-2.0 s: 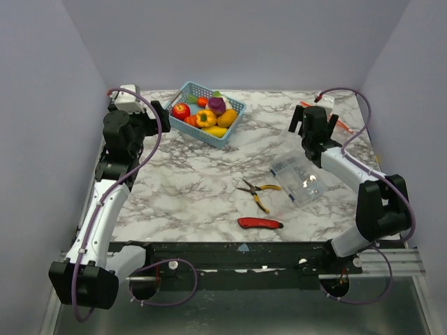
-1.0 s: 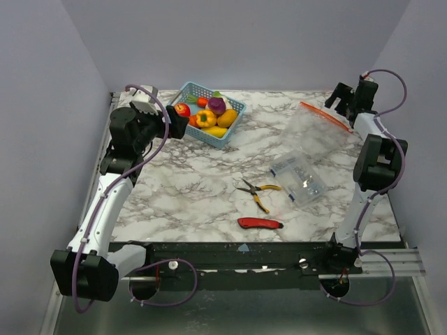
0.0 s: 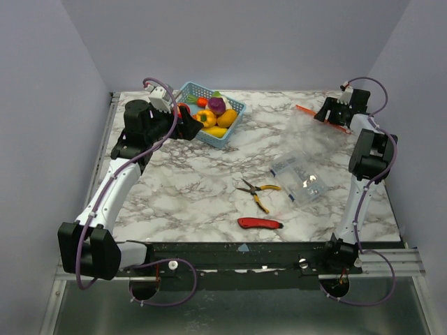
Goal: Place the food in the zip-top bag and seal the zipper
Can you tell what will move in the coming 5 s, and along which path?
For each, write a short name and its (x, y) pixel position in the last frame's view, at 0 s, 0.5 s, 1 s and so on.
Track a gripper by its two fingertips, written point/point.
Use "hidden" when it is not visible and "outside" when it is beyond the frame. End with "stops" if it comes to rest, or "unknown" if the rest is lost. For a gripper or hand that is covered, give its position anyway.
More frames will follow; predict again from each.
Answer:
clear zip-top bag with orange zipper: (314, 133) (312, 133) (312, 133) (312, 133) (312, 133) (308, 132) (307, 132) (304, 129) (285, 108) (215, 116) (203, 171)
robot's left gripper: (183, 119)/(203, 124) (186, 121)/(205, 125) (186, 119)/(206, 123) (188, 120)/(208, 124) (191, 122)/(210, 126) (192, 122)/(210, 126) (195, 124)/(213, 128) (201, 131)/(218, 131) (198, 155)/(209, 143) (175, 163)/(180, 148) (176, 167)/(182, 145)
robot's right gripper: (314, 117)/(325, 120) (314, 118)/(317, 118) (321, 109)/(333, 113) (329, 113)/(345, 127) (338, 128)/(349, 143) (329, 123)/(337, 136) (327, 128)/(332, 136) (323, 119)/(323, 119) (301, 88)/(301, 88) (237, 96)/(237, 96) (211, 152)/(211, 152)

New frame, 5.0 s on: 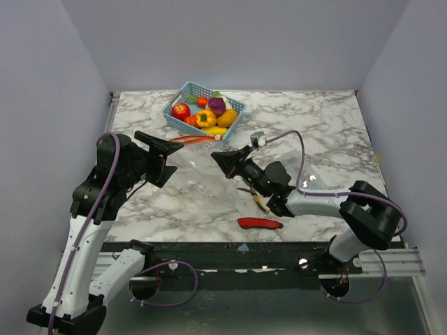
clear zip-top bag with orange zipper: (203, 172) (204, 172) (203, 173) (194, 172) (177, 167) (172, 172) (173, 175) (182, 168) (195, 158) (219, 143) (259, 119)
robot's left gripper: (176, 167)/(182, 145) (180, 162)/(185, 143) (182, 155)/(185, 144) (183, 156)/(183, 156) (157, 143)/(157, 143) (169, 158)/(169, 158) (180, 161)/(180, 161) (172, 156)/(172, 156) (192, 148)/(192, 148) (213, 142)/(217, 140) (210, 125)/(223, 122)
robot's right gripper: (212, 153)/(212, 153) (215, 156)/(215, 156) (213, 159)/(213, 159) (210, 165)/(210, 165) (195, 170)/(216, 157) (173, 160)/(195, 153) (182, 160)/(197, 157) (204, 159)/(204, 159) (224, 140)/(224, 140) (234, 131)/(234, 131) (282, 110)/(282, 110)

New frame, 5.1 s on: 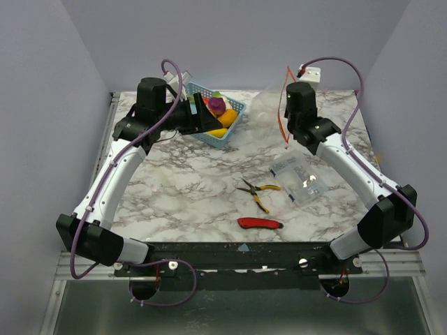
clear zip-top bag with orange zipper: (272, 111) (295, 114) (280, 128) (281, 126) (282, 126) (283, 122) (284, 121) (284, 121) (283, 122) (280, 123) (274, 122)
purple onion: (217, 106) (217, 106) (217, 106) (217, 106) (217, 106) (218, 106) (220, 106) (220, 105) (226, 105) (252, 111) (256, 121)
robot's left gripper: (208, 127)/(222, 125) (202, 144)/(219, 144) (196, 141)/(215, 141) (191, 115)/(211, 111) (197, 102)/(216, 99) (208, 105)/(225, 102) (209, 106)/(226, 101) (211, 103)/(223, 100) (210, 101)/(222, 98) (246, 111)/(254, 107) (249, 124)/(257, 119)
robot's right gripper: (298, 103)/(298, 103) (297, 99)/(297, 99) (269, 120)/(269, 120) (269, 115)/(269, 115) (271, 116)/(271, 116) (273, 109)/(273, 109) (273, 109)/(273, 109) (273, 109)/(273, 109) (273, 110)/(273, 110) (268, 113)/(268, 113) (265, 109)/(265, 109)

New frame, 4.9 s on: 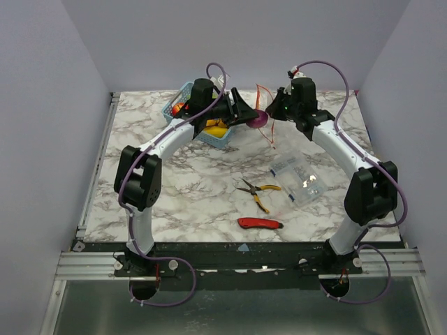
clear zip-top bag with orange zipper: (276, 122) (265, 121) (258, 119) (254, 118) (253, 117) (255, 118) (255, 122) (264, 121) (282, 118) (286, 120) (286, 120)
purple onion: (257, 119) (252, 126) (250, 121) (250, 120) (251, 117) (256, 134) (255, 145) (264, 145) (285, 141) (292, 141) (292, 141)
robot's left gripper: (250, 120)/(258, 115) (242, 128)/(252, 123) (243, 118)/(253, 114) (239, 124)/(252, 119) (241, 116)/(255, 112) (234, 119)/(253, 116) (237, 125)/(251, 121) (250, 120)/(250, 120) (250, 111)/(251, 111) (212, 118)/(231, 116) (196, 110)/(218, 110)
robot's right gripper: (266, 110)/(266, 110) (258, 108)/(258, 108) (256, 107)/(256, 107) (255, 104)/(255, 104) (255, 104)/(255, 104) (255, 107)/(255, 107) (258, 111)/(258, 111) (268, 112)/(268, 112) (291, 106)/(291, 106) (284, 112)/(284, 112) (282, 111)/(282, 111)

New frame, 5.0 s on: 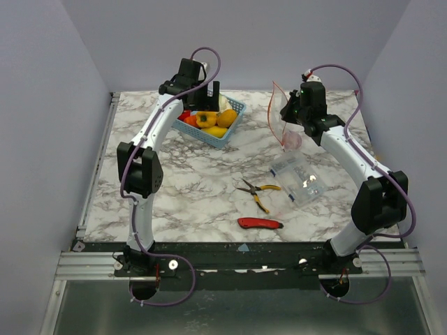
clear zip-top bag with orange zipper: (286, 120) (285, 120) (285, 120) (283, 121) (277, 124) (269, 126) (259, 125) (255, 124) (263, 124) (253, 126) (252, 126)
purple onion: (292, 141) (292, 141) (292, 141) (291, 141) (285, 143) (276, 146) (264, 147) (257, 147) (273, 136) (256, 142) (257, 143)
yellow bell pepper: (206, 119) (207, 119) (207, 117) (224, 111) (244, 118) (250, 113) (246, 113) (245, 113) (250, 127) (245, 132) (249, 136)
robot's left gripper: (195, 109)/(217, 109) (197, 119)/(216, 119) (202, 116)/(209, 116) (209, 110)/(216, 109) (249, 112)/(253, 110) (242, 117)/(247, 114) (236, 120)/(243, 118) (237, 112)/(246, 113) (244, 123)/(252, 126) (236, 121)/(252, 124) (223, 118)/(241, 119)
robot's right gripper: (282, 111)/(282, 111) (281, 112)/(281, 112) (280, 112)/(280, 112) (276, 113)/(276, 113) (266, 117)/(266, 117) (261, 117)/(261, 117) (254, 113)/(254, 113) (254, 110)/(254, 110) (247, 111)/(247, 111) (246, 111)/(246, 111) (250, 116)/(250, 116)

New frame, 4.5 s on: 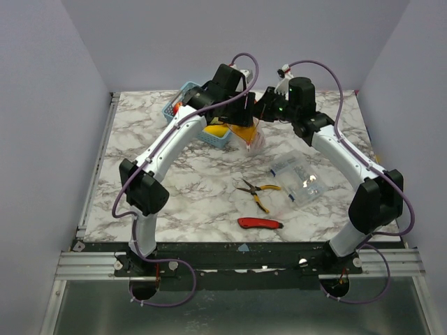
clear zip-top bag with orange zipper: (253, 126) (252, 126) (251, 126) (251, 126) (254, 125) (261, 123) (276, 119) (288, 119) (285, 119) stops
yellow bell pepper: (244, 132) (248, 136) (252, 140) (253, 142) (254, 142) (259, 141) (278, 137) (296, 137) (293, 137) stops
robot's left gripper: (237, 121)/(251, 124) (223, 117)/(241, 119) (234, 126)/(234, 126) (236, 125)/(237, 125) (234, 123)/(234, 123) (242, 120)/(248, 119) (223, 107)/(238, 107) (213, 109)/(230, 109) (216, 115)/(230, 114) (221, 122)/(231, 119) (216, 118)/(225, 116)
robot's right gripper: (246, 111)/(246, 111) (250, 116)/(250, 116) (260, 117)/(261, 117) (260, 119)/(267, 118) (285, 117)/(285, 117) (286, 114)/(286, 114) (302, 105)/(302, 105) (295, 105)/(295, 105) (288, 107)/(288, 107) (286, 108)/(286, 108) (284, 111)/(284, 111)

